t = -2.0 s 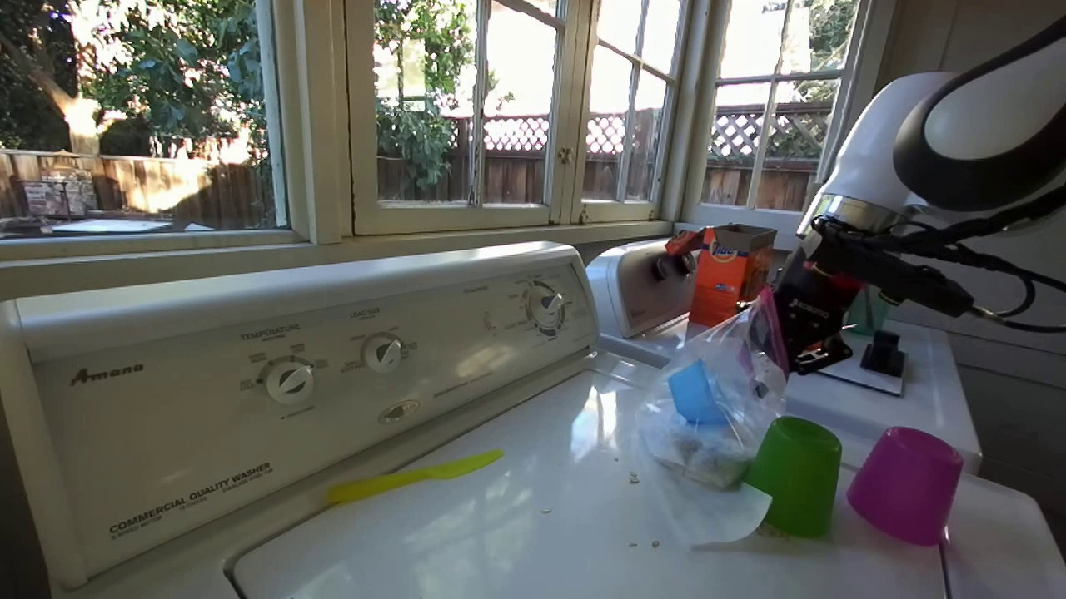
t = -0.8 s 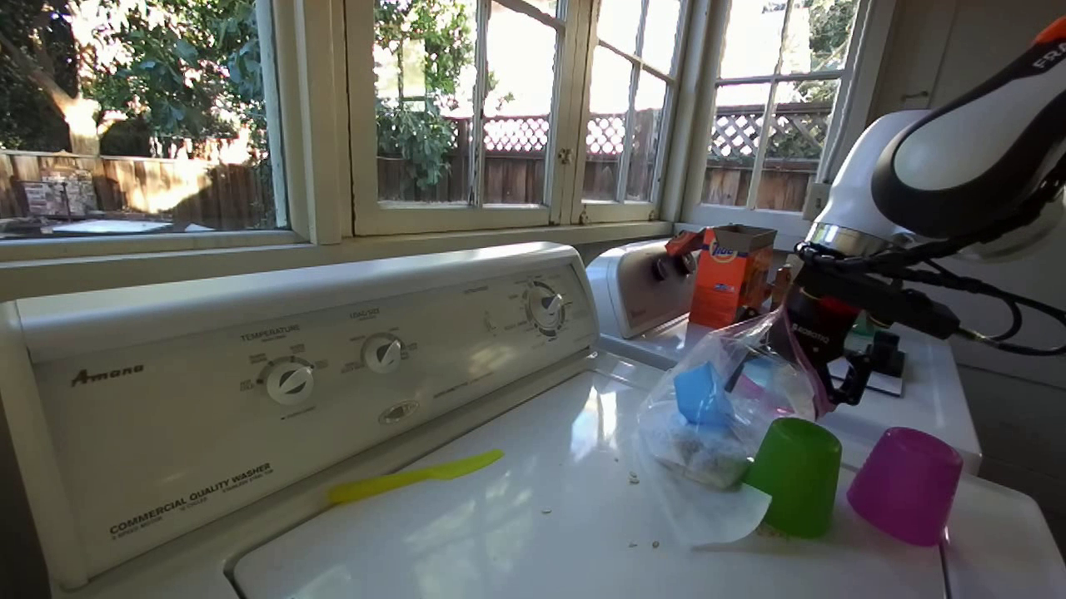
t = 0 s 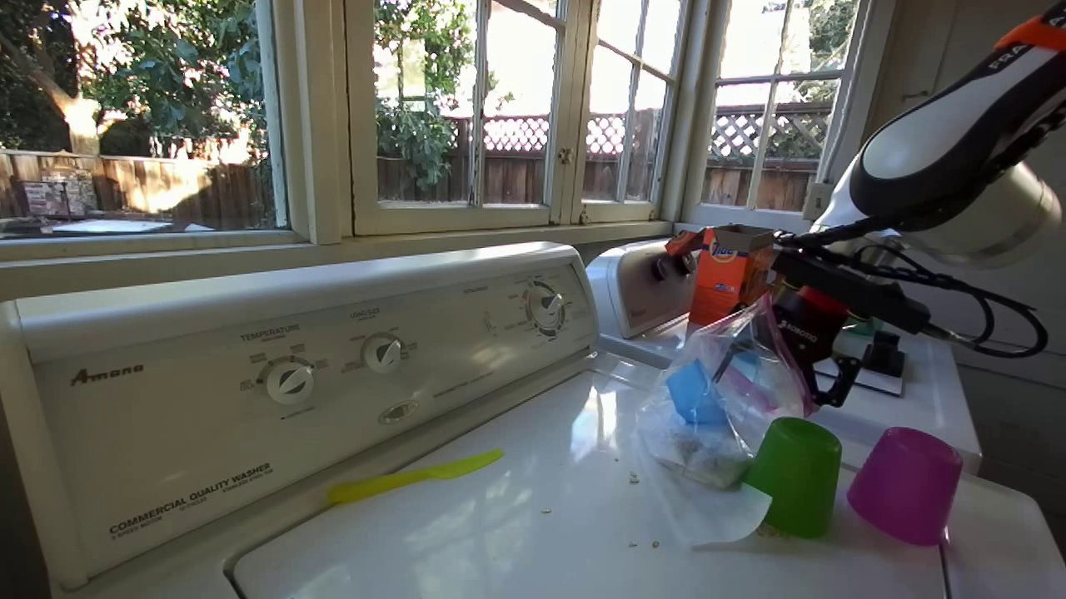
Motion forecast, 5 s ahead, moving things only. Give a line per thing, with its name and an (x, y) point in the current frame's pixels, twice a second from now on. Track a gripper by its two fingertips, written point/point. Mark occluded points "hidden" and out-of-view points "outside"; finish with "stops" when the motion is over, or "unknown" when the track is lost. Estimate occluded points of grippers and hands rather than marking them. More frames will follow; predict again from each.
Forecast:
gripper: (787, 425)/(718, 386) (773, 433)/(720, 403) (742, 419)/(730, 412) (735, 406)/(714, 392) (755, 412)/(699, 374) (761, 412)/(699, 370) (756, 396)/(695, 355) (759, 407)/(694, 366) (762, 421)/(696, 380) (760, 430)/(695, 389) (752, 422)/(691, 381)

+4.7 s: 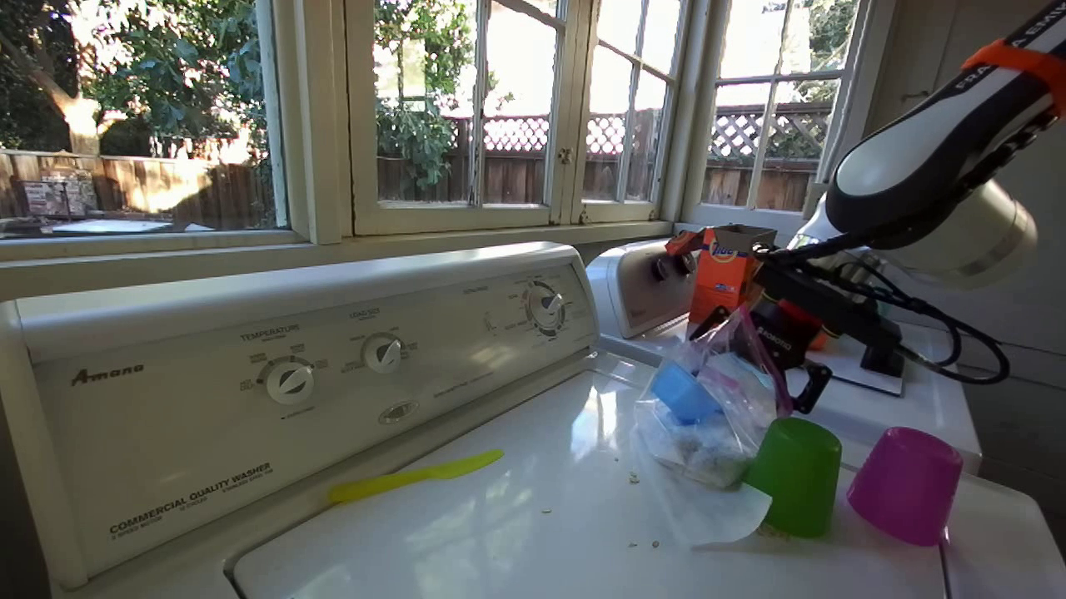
gripper: (755, 427)/(692, 386) (751, 421)/(691, 379) (750, 423)/(690, 381) (749, 430)/(689, 388) (748, 430)/(690, 388) (724, 423)/(699, 404) (712, 406)/(699, 397) (734, 408)/(690, 378) (742, 402)/(681, 364) (737, 392)/(673, 353) (766, 424)/(693, 390)

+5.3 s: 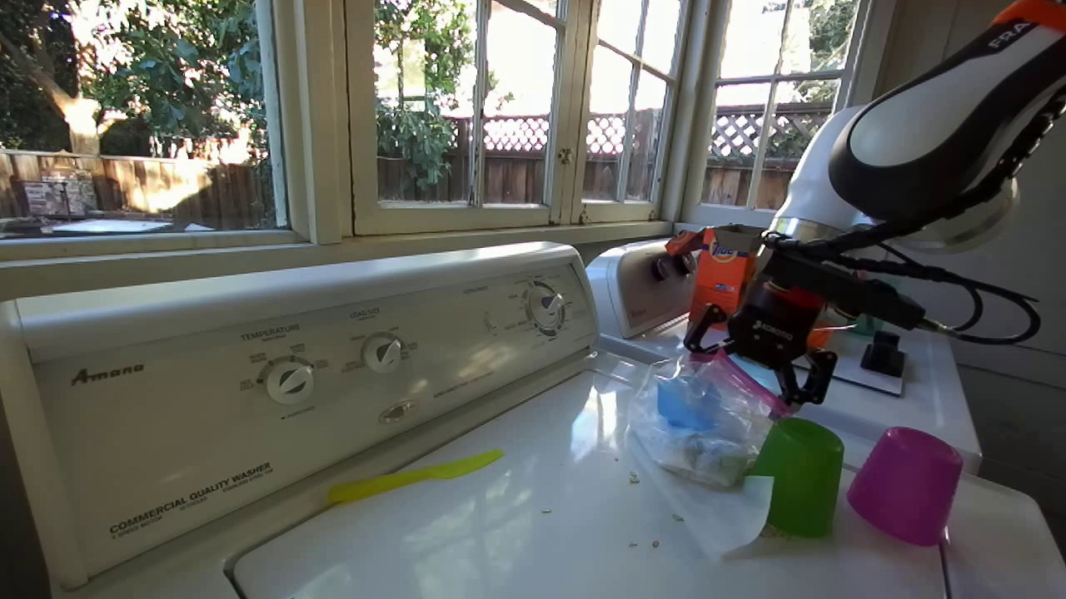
clear zip bag with white powder: (705, 418) (700, 412) (697, 410) (695, 409) (693, 408) (692, 408) (691, 409) stops
gripper: (768, 428)/(695, 397) (746, 409)/(681, 376) (728, 416)/(682, 391) (719, 410)/(681, 389) (721, 406)/(676, 381) (706, 412)/(695, 407) (706, 410)/(696, 406) (705, 383)/(695, 378) (703, 357)/(694, 351) (710, 351)/(702, 346) (711, 370)/(682, 352)

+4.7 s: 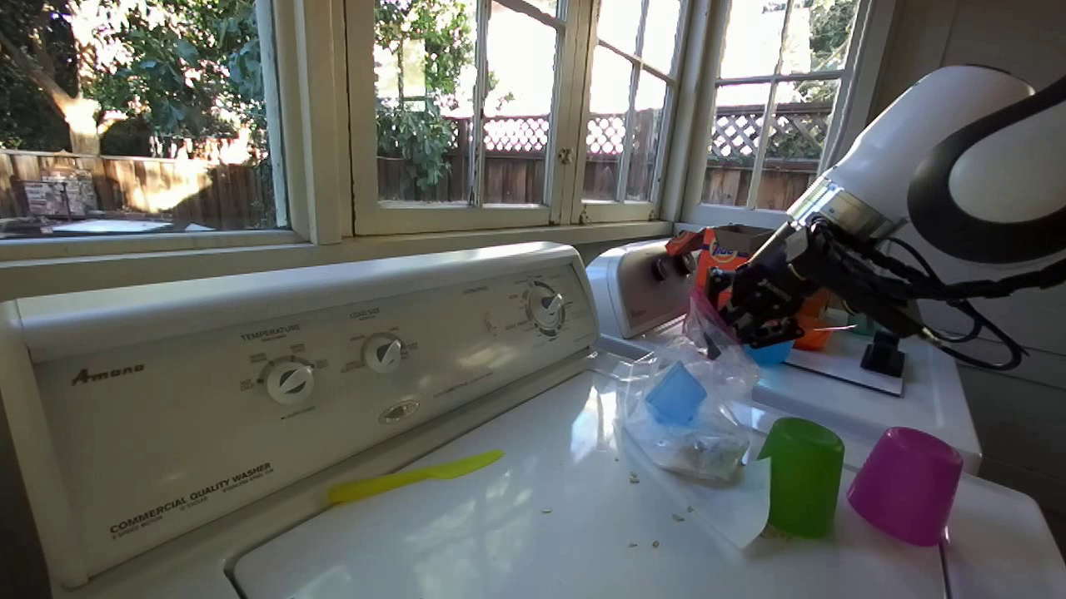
gripper: (708, 356)/(698, 350) (718, 374)/(677, 350) (737, 365)/(682, 334) (762, 319)/(705, 285) (789, 326)/(730, 301) (778, 359)/(724, 343) (750, 344)/(697, 321) (739, 339)/(690, 314) (715, 355)/(692, 345) (693, 366)/(690, 364) (703, 381)/(668, 363)

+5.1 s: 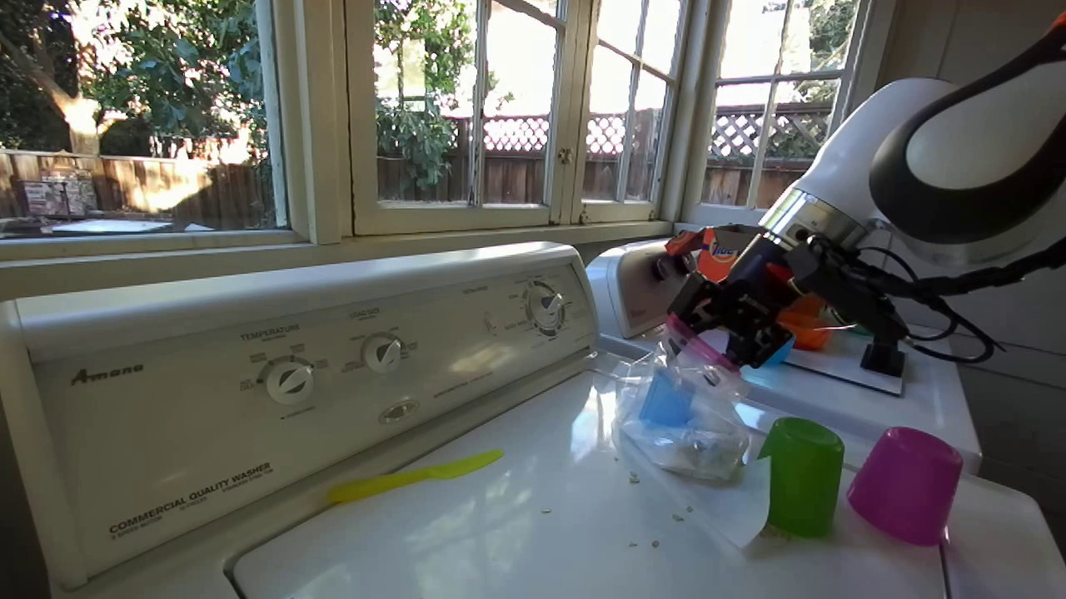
clear zip bag with white powder: (681, 406) (681, 409) (681, 413) (681, 415) (679, 412) (677, 407) (674, 398) (671, 386) (670, 388) stops
blue plastic scoop: (668, 399) (666, 401) (664, 402) (663, 403) (660, 396) (655, 386) (653, 369) (661, 353) (665, 393) stops
gripper: (705, 382)/(667, 363) (707, 387)/(666, 369) (704, 398)/(662, 382) (704, 400)/(650, 379) (687, 410)/(647, 395) (682, 404)/(648, 391) (677, 365)/(645, 349) (701, 326)/(669, 307) (721, 322)/(689, 302) (740, 344)/(688, 320) (727, 372)/(700, 365)

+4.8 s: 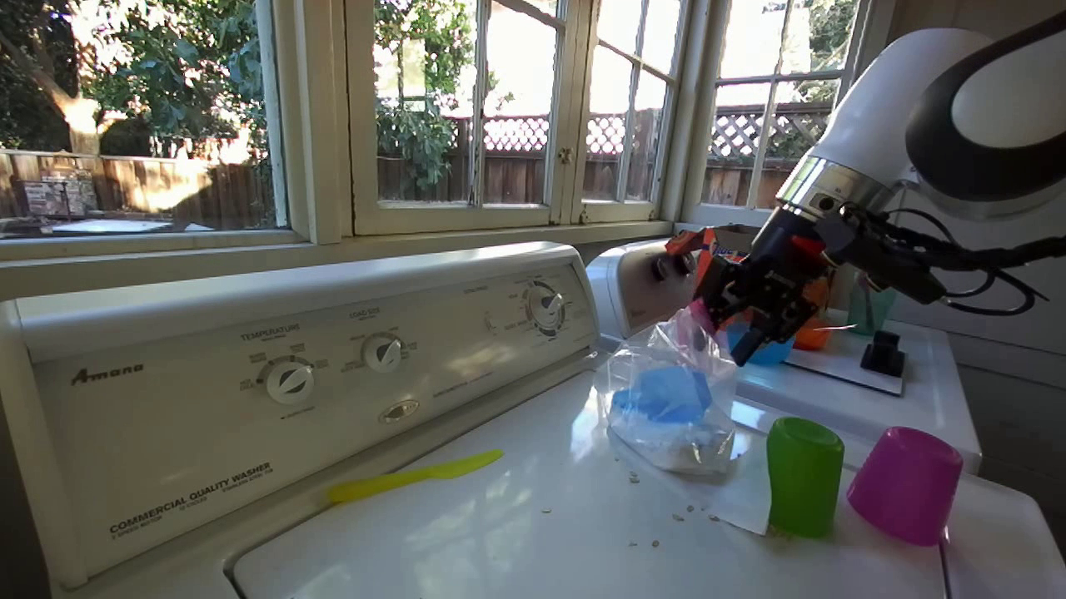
clear zip bag with white powder: (668, 394) (667, 398) (667, 402) (666, 406) (659, 402) (653, 398) (650, 387) (646, 373) (653, 365) stops
blue plastic scoop: (665, 394) (662, 397) (660, 400) (658, 401) (653, 384) (649, 365) (646, 342) (643, 316) (653, 306) stops
gripper: (734, 362)/(695, 348) (727, 382)/(694, 375) (723, 377)/(676, 367) (708, 390)/(670, 389) (690, 393)/(669, 395) (668, 369)/(664, 369) (664, 353)/(661, 353) (649, 322)/(646, 321) (658, 312)/(655, 312) (672, 297)/(669, 297) (666, 300)/(664, 301)

